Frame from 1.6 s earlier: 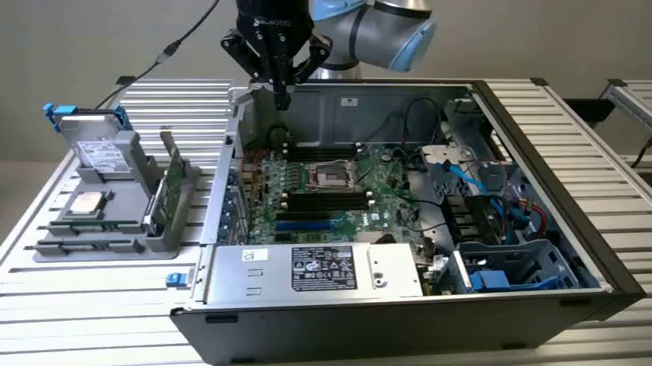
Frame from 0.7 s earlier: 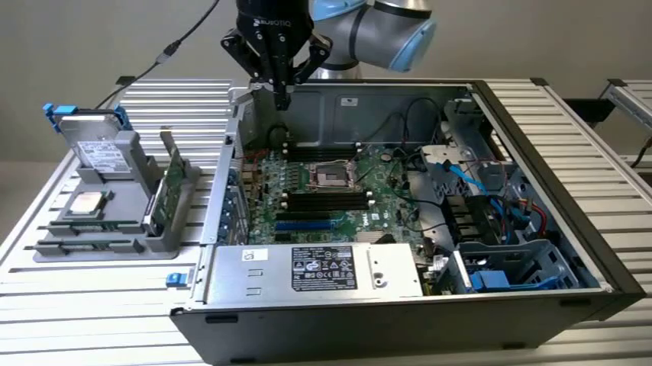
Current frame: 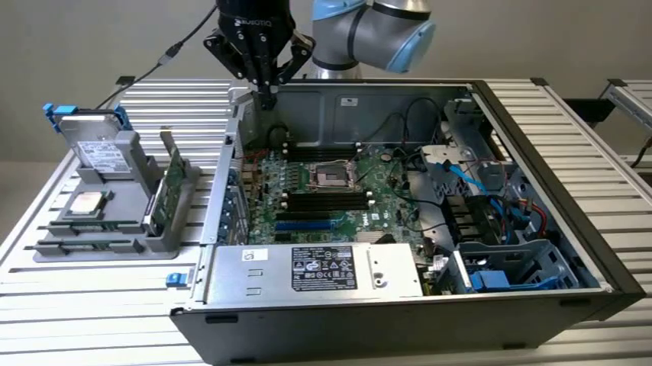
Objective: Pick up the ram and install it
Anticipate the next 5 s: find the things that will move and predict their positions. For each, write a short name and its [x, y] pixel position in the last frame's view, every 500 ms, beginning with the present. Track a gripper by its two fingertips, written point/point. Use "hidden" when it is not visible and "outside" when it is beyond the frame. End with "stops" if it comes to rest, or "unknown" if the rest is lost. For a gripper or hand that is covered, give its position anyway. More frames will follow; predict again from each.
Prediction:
gripper: [266, 104]/[266, 104] [251, 105]/[250, 105] [236, 105]/[236, 105] [219, 105]/[218, 105] [201, 106]/[201, 106] [187, 107]/[187, 107] [178, 108]/[177, 108] [175, 111]/[175, 111] [173, 112]/[173, 112] [166, 113]/[166, 113] [154, 113]/[154, 113]

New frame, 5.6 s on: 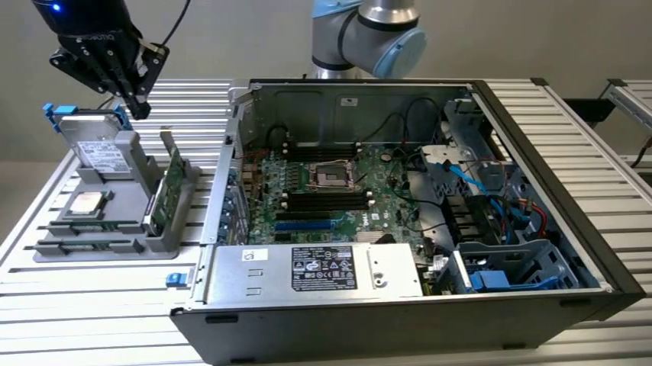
gripper: [141, 113]/[141, 113] [130, 113]/[129, 113] [118, 114]/[118, 114] [109, 118]/[109, 118] [101, 120]/[100, 120] [95, 122]/[95, 122] [87, 123]/[86, 123] [81, 126]/[81, 126] [76, 129]/[76, 129] [71, 133]/[71, 133] [67, 137]/[67, 137]

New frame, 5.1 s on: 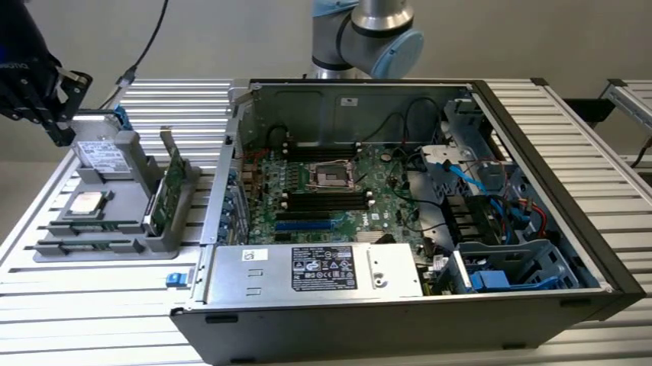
gripper: [66, 138]/[66, 138] [62, 143]/[62, 143] [61, 147]/[61, 147] [61, 147]/[61, 147] [61, 147]/[61, 147] [61, 147]/[61, 147] [61, 148]/[61, 148] [62, 150]/[62, 150] [63, 152]/[63, 152] stops

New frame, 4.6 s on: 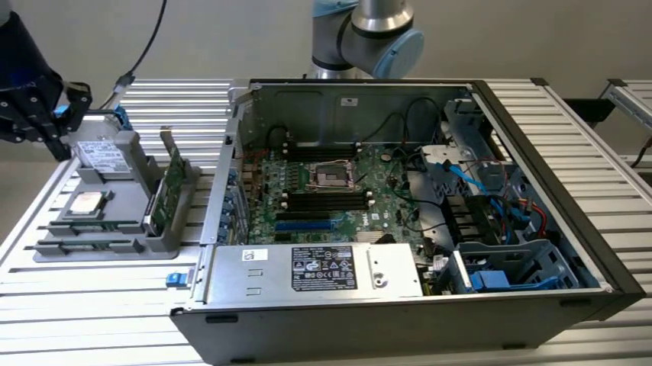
gripper: [64, 154]/[64, 154] [64, 156]/[64, 156] [64, 157]/[64, 157] [63, 159]/[63, 159] [62, 161]/[62, 161] [63, 164]/[62, 164] [64, 168]/[64, 168] [64, 172]/[64, 172] [65, 175]/[65, 175] stops

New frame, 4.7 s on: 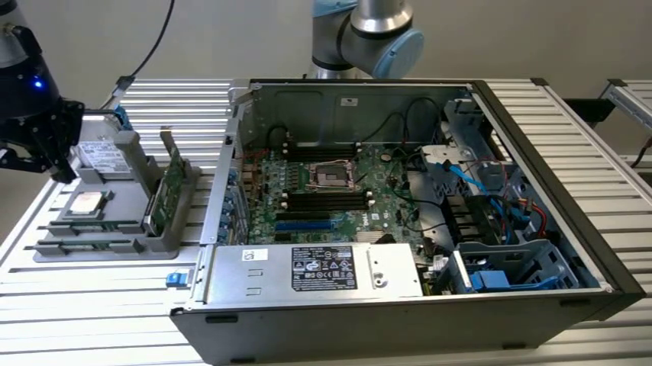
gripper: [65, 178]/[64, 178] [64, 179]/[64, 179] [63, 180]/[63, 180] [66, 177]/[60, 185] [68, 176]/[60, 190] [71, 180]/[64, 194] [75, 183]/[68, 197] [78, 186]/[71, 200] [78, 190]/[71, 204] [79, 194]/[73, 208] [81, 199]/[74, 213]

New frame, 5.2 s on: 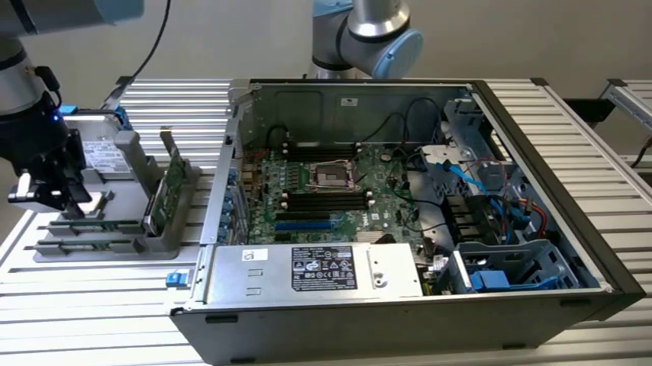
gripper: [81, 201]/[75, 215] [83, 207]/[77, 221] [87, 211]/[80, 225] [90, 214]/[84, 229] [90, 219]/[83, 234] [90, 224]/[84, 239] [92, 229]/[85, 244] [94, 233]/[88, 248] [96, 237]/[90, 252] stops

